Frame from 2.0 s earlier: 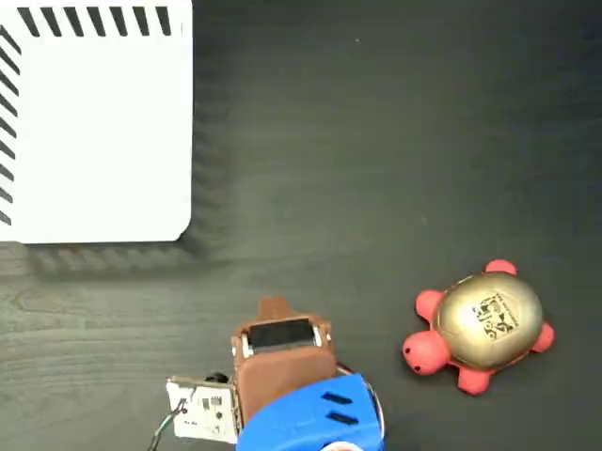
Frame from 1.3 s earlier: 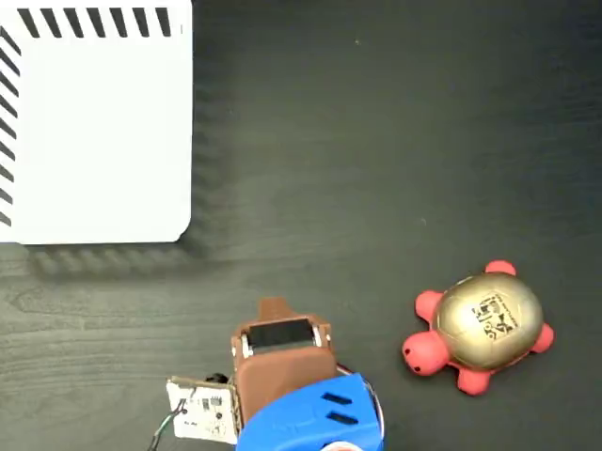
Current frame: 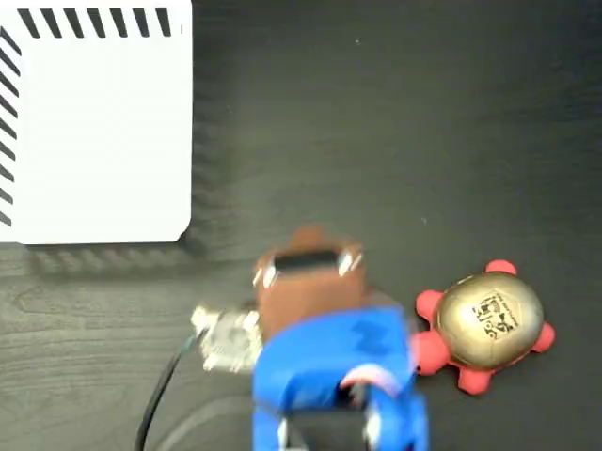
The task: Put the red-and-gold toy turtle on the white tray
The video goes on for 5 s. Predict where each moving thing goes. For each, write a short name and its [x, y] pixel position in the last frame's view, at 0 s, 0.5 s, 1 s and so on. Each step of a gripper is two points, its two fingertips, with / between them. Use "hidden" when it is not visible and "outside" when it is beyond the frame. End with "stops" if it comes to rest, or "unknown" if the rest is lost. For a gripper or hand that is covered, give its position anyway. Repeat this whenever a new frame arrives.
brown robot gripper: [309, 228]/[310, 241] [388, 261]/[389, 273] [467, 294]/[468, 305] [485, 286]/[499, 330] [486, 270]/[510, 344] [483, 253]/[517, 354] [475, 245]/[516, 361] [463, 251]/[504, 366] [457, 252]/[499, 364] [454, 253]/[495, 361] [455, 259]/[494, 358]

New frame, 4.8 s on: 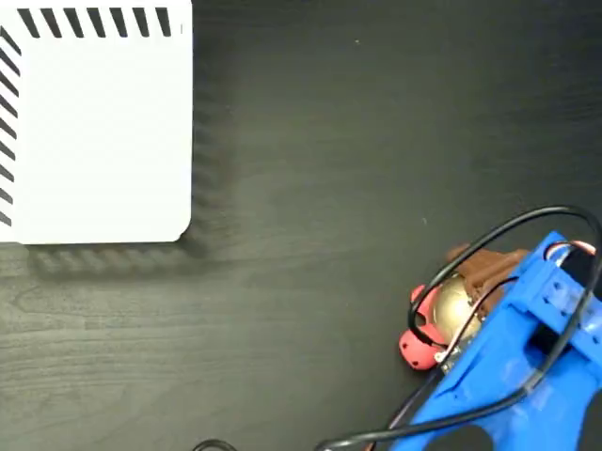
red-and-gold toy turtle: [477, 320] [480, 318] [479, 290] [472, 249] [395, 206] [260, 163] [125, 121] [78, 105] [88, 108] [97, 111] [104, 115]
brown robot gripper: [451, 254]/[493, 360] [461, 268]/[495, 354] [468, 245]/[493, 325] [465, 204]/[484, 285] [390, 163]/[407, 243] [256, 123]/[273, 201] [121, 82]/[140, 159] [73, 64]/[91, 144] [81, 62]/[99, 148] [79, 53]/[97, 132] [70, 39]/[89, 104]

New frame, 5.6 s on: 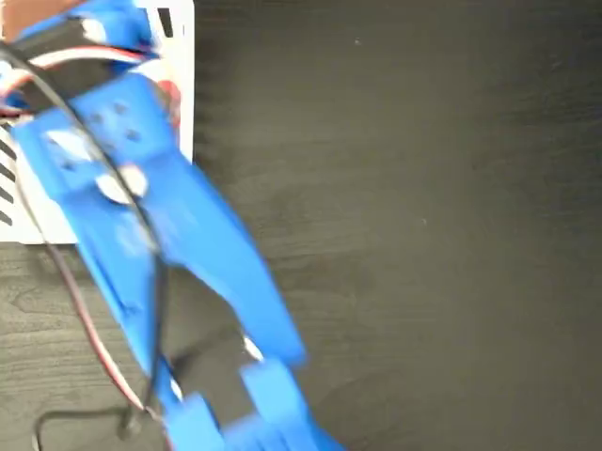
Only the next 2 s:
brown robot gripper: [59, 23]/[79, 70] [167, 122]/[178, 150] [243, 224]/[248, 238] [264, 286]/[269, 300] [273, 296]/[277, 309]

